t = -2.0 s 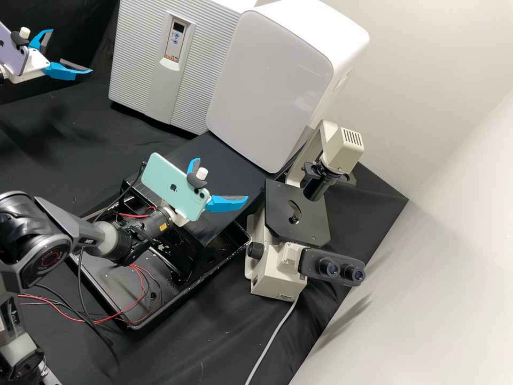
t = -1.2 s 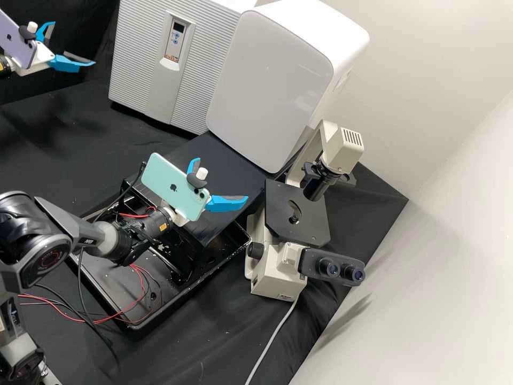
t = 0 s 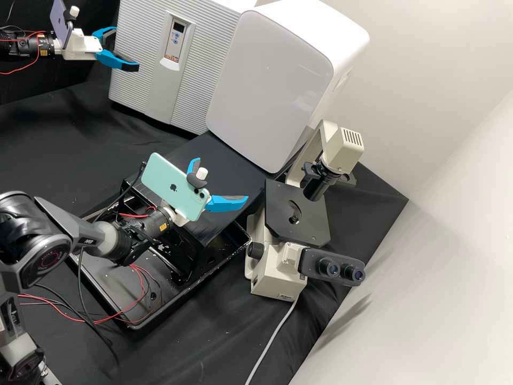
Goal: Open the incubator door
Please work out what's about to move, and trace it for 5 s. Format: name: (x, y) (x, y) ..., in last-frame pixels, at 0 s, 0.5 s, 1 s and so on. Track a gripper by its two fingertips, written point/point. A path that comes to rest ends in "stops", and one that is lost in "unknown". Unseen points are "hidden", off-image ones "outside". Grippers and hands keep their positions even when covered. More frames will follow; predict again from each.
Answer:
left gripper: (139, 67)/(118, 28) (139, 68)/(118, 29) (138, 64)/(116, 29) (137, 64)/(116, 32) (134, 56)/(116, 30) (130, 48)/(116, 27) (125, 42)/(116, 27) (122, 40)/(116, 28) (121, 42)/(115, 30) (119, 43)/(114, 32) (124, 45)/(113, 27)

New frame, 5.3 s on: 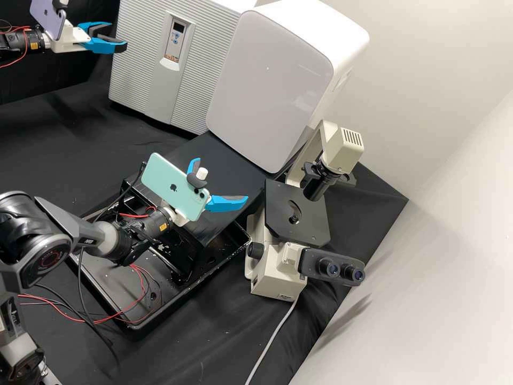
left gripper: (127, 46)/(112, 24) (137, 50)/(116, 20) (140, 56)/(115, 23) (140, 57)/(115, 23) (143, 56)/(117, 21) (148, 56)/(119, 19) (148, 57)/(119, 20) (147, 58)/(119, 22) (146, 56)/(119, 23) (144, 51)/(119, 22) (140, 45)/(119, 25)

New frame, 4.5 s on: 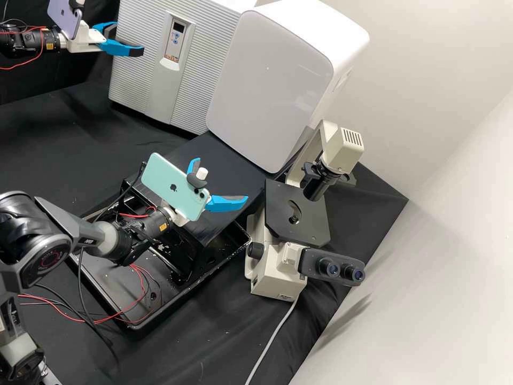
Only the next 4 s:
ribbed white incubator door: (170, 61) (170, 61) (170, 61) (169, 62) (168, 65) (168, 71) (176, 81) (189, 88) (190, 89)
left gripper: (144, 51)/(119, 22) (140, 45)/(119, 25) (135, 43)/(119, 27) (134, 43)/(118, 28) (125, 49)/(113, 35) (119, 72)/(112, 56) (115, 76)/(114, 64) (115, 74)/(114, 64) (85, 33)/(77, 23)

